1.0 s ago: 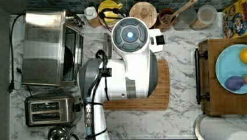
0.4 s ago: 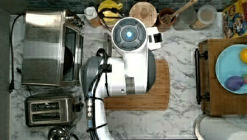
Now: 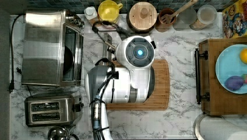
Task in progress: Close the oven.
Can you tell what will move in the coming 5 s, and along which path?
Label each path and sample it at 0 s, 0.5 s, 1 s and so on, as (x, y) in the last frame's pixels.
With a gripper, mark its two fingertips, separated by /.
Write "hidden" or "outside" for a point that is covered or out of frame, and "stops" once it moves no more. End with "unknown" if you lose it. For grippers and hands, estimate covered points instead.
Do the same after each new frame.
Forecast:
glass oven door with metal handle: (95, 60) (95, 60) (95, 60) (95, 60) (95, 60) (95, 60) (95, 60) (95, 59) (93, 59) (90, 58) (84, 57)
gripper: (124, 54)/(120, 53) (119, 68)/(116, 67) (133, 70)/(130, 69) (127, 71)/(124, 70) (115, 68)/(112, 68) (114, 66)/(111, 66) (112, 63)/(110, 63) (112, 64)/(110, 63) (109, 63)/(107, 63) (100, 60)/(97, 60) (89, 53)/(86, 53)

